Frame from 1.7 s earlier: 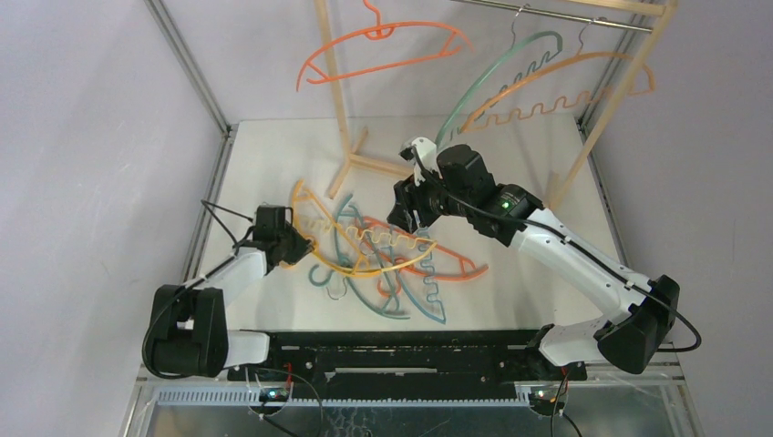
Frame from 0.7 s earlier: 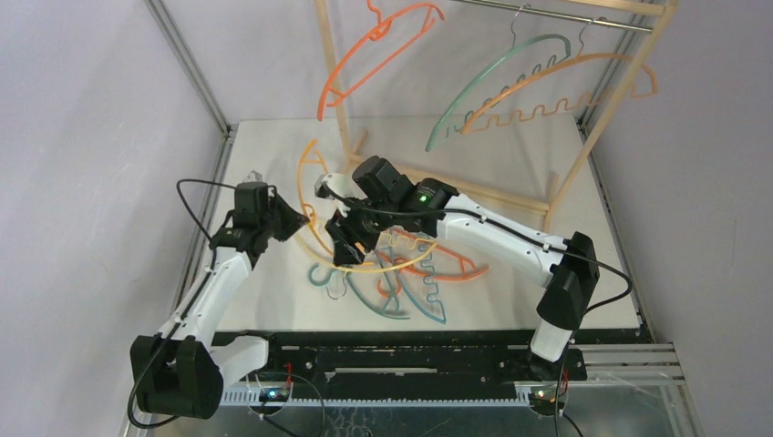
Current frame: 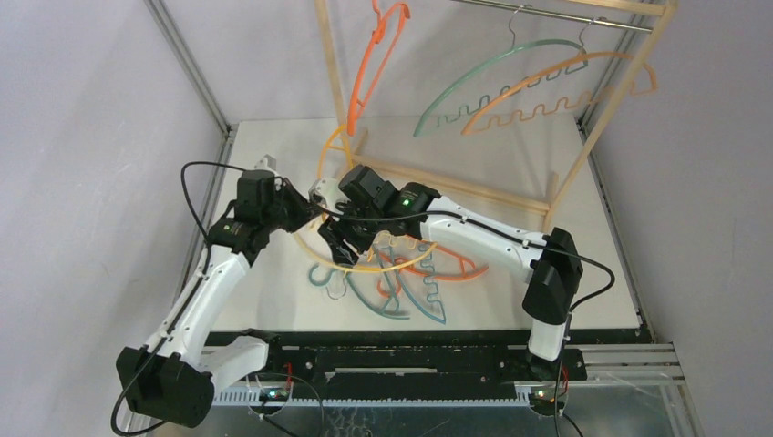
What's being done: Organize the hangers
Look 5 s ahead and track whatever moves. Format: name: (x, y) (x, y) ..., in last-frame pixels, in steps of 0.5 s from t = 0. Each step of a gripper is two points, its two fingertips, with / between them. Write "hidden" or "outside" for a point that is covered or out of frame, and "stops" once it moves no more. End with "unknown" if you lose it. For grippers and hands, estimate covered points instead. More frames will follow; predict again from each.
amber plastic hanger: (341, 196) (352, 203) (363, 211) (373, 216) (361, 174) (392, 87) (408, 91) (411, 99) (420, 92) (420, 59) (429, 38)
green wavy hanger: (499, 81) (501, 80) (502, 79) (504, 78) (501, 78) (501, 78) (500, 78) (500, 78) (501, 78) (514, 77) (514, 75)
robot's left gripper: (321, 210)/(321, 210) (318, 202)/(318, 202) (320, 198)/(326, 195) (299, 157)/(307, 152) (288, 174)/(297, 168) (294, 177)/(303, 171) (299, 187)/(308, 181) (302, 189)/(311, 184) (301, 189)/(310, 184) (298, 191)/(306, 186) (296, 199)/(305, 194)
robot's right gripper: (335, 262)/(346, 242) (349, 252)/(349, 252) (366, 253)/(366, 253) (394, 255)/(394, 255) (391, 226)/(391, 226) (399, 152)/(399, 152) (409, 148)/(409, 148) (403, 181)/(403, 181) (410, 146)/(410, 146) (392, 107)/(392, 107) (405, 80)/(405, 80)

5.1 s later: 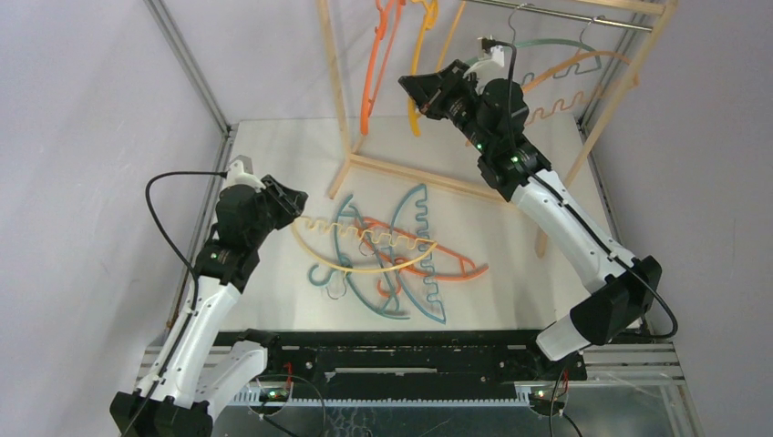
amber plastic hanger: (434, 34) (431, 34) (436, 43) (427, 34) (379, 29) (364, 27) (345, 40) (335, 45) (347, 43) stops
green wavy hanger: (512, 75) (512, 76) (513, 72) (497, 70) (507, 76) (507, 76) (503, 76) (499, 77) stops
red-orange plastic hanger: (379, 56) (377, 54) (376, 54) (373, 53) (350, 48) (339, 48) (337, 47) (336, 44) stops
robot's left gripper: (296, 199)/(304, 194) (295, 200)/(304, 195) (297, 200)/(306, 194) (297, 199)/(305, 194) (288, 197)/(296, 191) (282, 197)/(291, 191) (283, 199)/(293, 192) (290, 207)/(302, 199) (298, 256)/(306, 247) stops
robot's right gripper: (405, 79)/(405, 79) (403, 78)/(403, 78) (406, 91)/(406, 91) (400, 81)/(400, 81) (357, 73)/(357, 73) (340, 74)/(346, 76) (353, 108)/(372, 111) (374, 104)/(398, 99) (377, 195)/(393, 177) (371, 275)/(380, 256) (385, 273)/(392, 258)

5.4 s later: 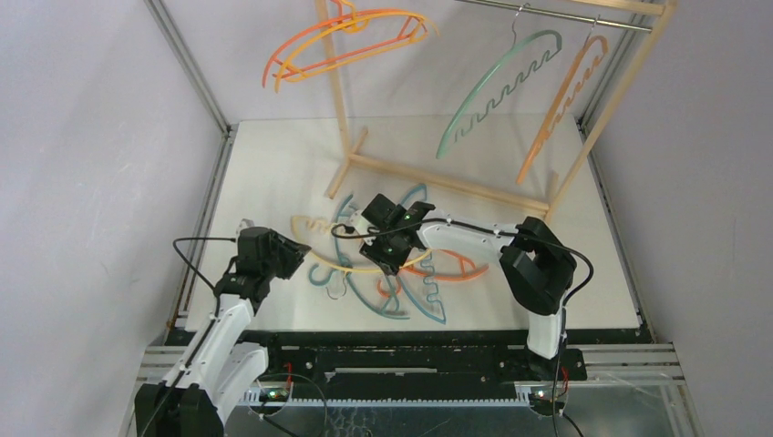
pale yellow wavy hanger: (361, 251) (362, 252) (374, 248) (375, 250) (375, 250) (370, 240) (402, 190) (436, 129) (435, 57) (452, 61) (471, 68)
blue wavy hanger: (414, 254) (412, 256) (419, 269) stops
red-orange plastic hanger: (417, 256) (418, 261) (424, 273) stops
green wavy hanger: (499, 85) (495, 88) (497, 91) (505, 93) (505, 91) (507, 89) (507, 88) (508, 88) (511, 88) (522, 91) (545, 95)
light orange wavy hanger: (563, 101) (557, 100) (557, 100) (562, 102) (557, 102) (560, 103) (565, 105) (569, 106) (571, 103) (576, 103) (579, 103)
robot's left gripper: (302, 257)/(308, 247) (303, 256)/(308, 247) (303, 256)/(309, 246) (301, 255)/(307, 245) (301, 255)/(307, 245) (301, 255)/(307, 246) (300, 248)/(306, 238) (302, 241)/(308, 232) stops
robot's right gripper: (387, 273)/(393, 262) (386, 281)/(391, 272) (390, 275)/(390, 275) (385, 282)/(389, 276) (387, 283)/(390, 278) (380, 273)/(380, 273) (405, 243)/(405, 243) (418, 161)/(418, 161) (410, 77)/(410, 77) (420, 67)/(420, 67) (446, 82)/(450, 85)

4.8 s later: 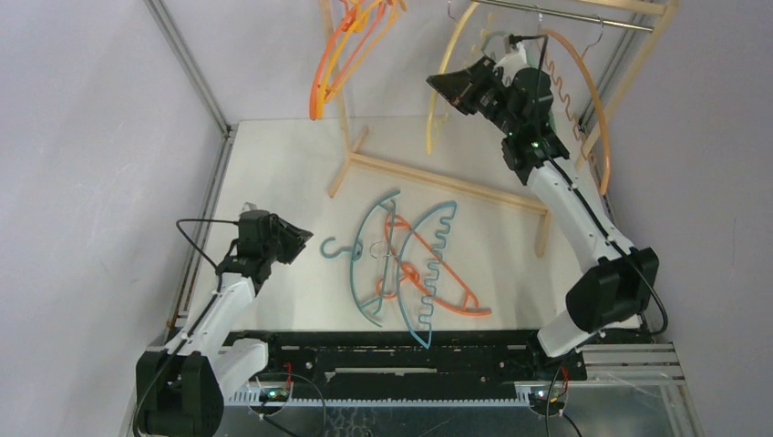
pale yellow wavy hanger: (461, 63) (480, 72) (476, 73) (476, 78) (478, 85) (478, 87) (476, 86) (472, 88) (470, 83) (476, 79) (479, 73)
blue wavy hanger: (422, 272) (422, 272) (422, 272) (422, 272) (422, 272) (422, 272) (415, 267) (400, 246) (403, 193) (400, 119) (404, 79)
teal plastic hanger: (368, 256) (368, 256) (368, 256) (368, 256) (368, 256) (368, 256) (361, 256) (344, 257) stops
green wavy hanger: (529, 93) (558, 98) (542, 96) (542, 95) (531, 97) stops
light orange wavy hanger: (579, 103) (576, 103) (567, 104) (563, 104) (560, 106) (559, 103) (562, 102) (561, 99) stops
robot's left gripper: (304, 242)/(310, 233) (305, 239)/(310, 230) (305, 239)/(311, 230) (304, 242)/(312, 229) (298, 244)/(313, 224) (292, 246)/(312, 223) (288, 247)/(308, 224) (287, 249)/(307, 226) (286, 246)/(306, 223) stops
robot's right gripper: (433, 79)/(433, 79) (440, 88)/(458, 97) (422, 110)/(452, 108) (384, 208)/(407, 185) (393, 281)/(411, 260) (402, 327)/(420, 309) (395, 325)/(407, 314) (400, 298)/(400, 298) (397, 241)/(397, 241) (361, 162)/(361, 162) (349, 116)/(349, 116)

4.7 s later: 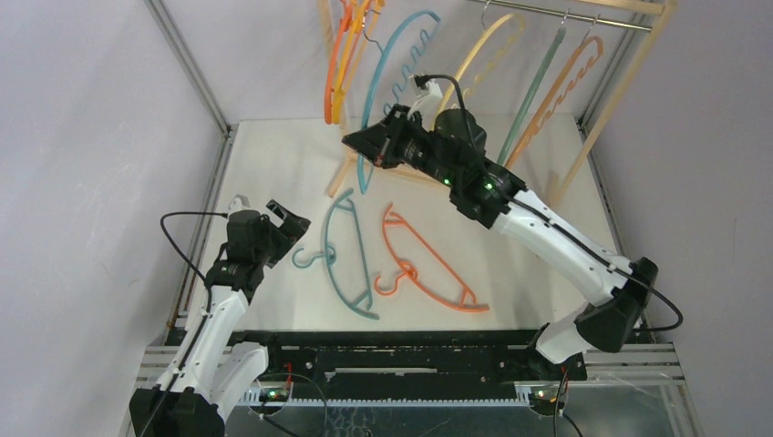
pale yellow wavy hanger: (478, 76) (480, 71) (486, 68) (505, 73) (516, 76) (521, 77) (526, 78) (528, 81) (528, 87) (529, 92) (530, 94)
blue wavy hanger: (393, 92) (414, 67) (434, 52) (463, 60) (481, 65) (492, 68) (502, 71) (505, 75) (500, 81) (495, 86) (492, 85)
green wavy hanger: (531, 99) (532, 97) (533, 95) (536, 94) (539, 93) (541, 94) (543, 94) (546, 95) (551, 95) stops
light orange wavy hanger: (554, 99) (557, 98) (559, 98) (561, 99) (564, 100) (569, 101) (574, 102) (577, 104) stops
robot's right gripper: (346, 139)/(346, 139) (372, 91)/(372, 91) (389, 90)/(389, 90) (418, 98)/(425, 102) (403, 112)/(432, 119) (416, 120)/(458, 124) (444, 105)/(486, 112) (442, 83)/(481, 90) (453, 84)/(493, 94) (470, 88)/(516, 97) (468, 81)/(505, 81)

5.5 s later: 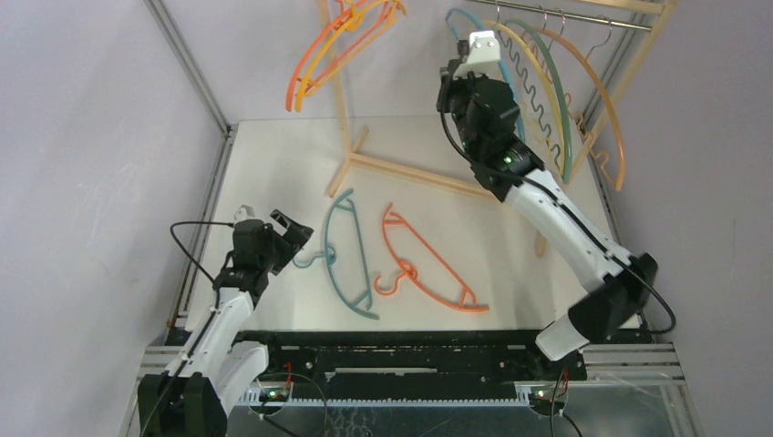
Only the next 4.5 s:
pale yellow wavy hanger: (533, 93) (532, 90) (546, 84) (580, 87) (583, 91) (579, 94) (576, 97) (573, 97) (567, 101) (560, 102)
blue wavy hanger: (492, 80) (496, 77) (522, 76) (569, 86) (560, 88) (555, 91) (553, 93) (552, 93) (549, 99) (548, 98)
green wavy hanger: (546, 92) (549, 96) (563, 90) (587, 91) (583, 91) (580, 94) (579, 96) (580, 96) (576, 102) (569, 102)
light orange wavy hanger: (585, 105) (595, 105) (595, 104) (612, 103) (620, 110) (623, 111) (624, 111) (621, 109) (610, 112) (600, 112)
robot's right gripper: (442, 69)/(442, 69) (443, 50)/(443, 50) (515, 61)/(515, 61) (575, 61)/(575, 61) (565, 72)/(571, 74) (514, 86)/(548, 87) (410, 162)/(441, 145) (412, 261)/(432, 242) (425, 301)/(444, 283) (433, 295)/(442, 287)

